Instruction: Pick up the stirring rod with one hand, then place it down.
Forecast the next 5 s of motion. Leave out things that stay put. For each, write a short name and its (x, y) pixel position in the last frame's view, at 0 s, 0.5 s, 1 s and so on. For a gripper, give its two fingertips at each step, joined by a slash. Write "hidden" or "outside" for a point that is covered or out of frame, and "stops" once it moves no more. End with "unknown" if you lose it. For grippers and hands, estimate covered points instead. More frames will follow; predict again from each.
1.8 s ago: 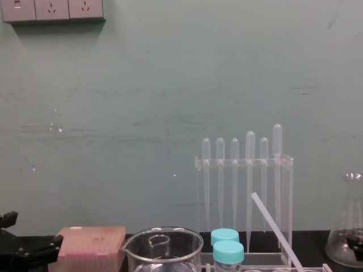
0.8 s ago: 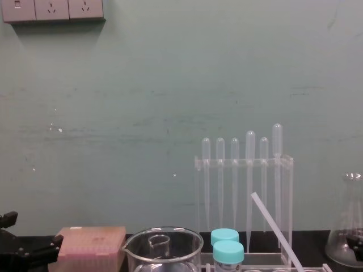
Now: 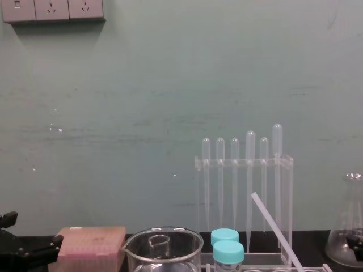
translucent white stirring rod: (297, 264) (297, 264) (297, 264) (297, 264) (297, 264) (297, 264) (297, 264) (297, 263) (298, 254) (305, 196) (310, 149)
right black gripper: (348, 241)/(362, 218) (362, 199)/(362, 173) (289, 190)/(315, 160) (248, 203)/(283, 175) (238, 228)/(269, 207) (239, 229)/(270, 207) (244, 224)/(263, 211) (255, 220)/(260, 216) (258, 209)/(263, 205) (275, 147)/(281, 142) (289, 98)/(296, 93)

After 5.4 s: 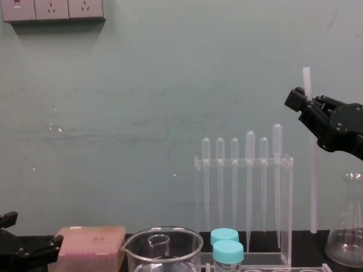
translucent white stirring rod: (311, 150) (310, 149) (309, 148) (309, 148) (309, 148) (309, 148) (309, 148) (309, 148) (313, 146) (318, 170) (318, 193)
right black gripper: (289, 100)/(296, 94) (288, 98)/(295, 93) (288, 97)/(295, 92) (288, 97)/(295, 92) (288, 97)/(295, 92) (288, 97)/(295, 92) (288, 97)/(295, 92) (288, 97)/(295, 92) (291, 93)/(298, 88) (292, 116)/(298, 111) (289, 140)/(296, 134)

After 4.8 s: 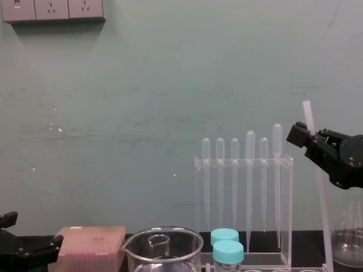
translucent white stirring rod: (320, 188) (313, 199) (306, 226) (301, 246) (301, 254) (301, 254) (297, 262) stops
right black gripper: (292, 134)/(298, 129) (285, 147)/(292, 142) (276, 174)/(283, 169) (269, 197)/(276, 192) (267, 204)/(273, 200) (267, 205)/(272, 200) (259, 206)/(271, 196) (255, 207)/(274, 191) (289, 168)/(318, 153) (322, 200)/(357, 188) (323, 212)/(357, 201)

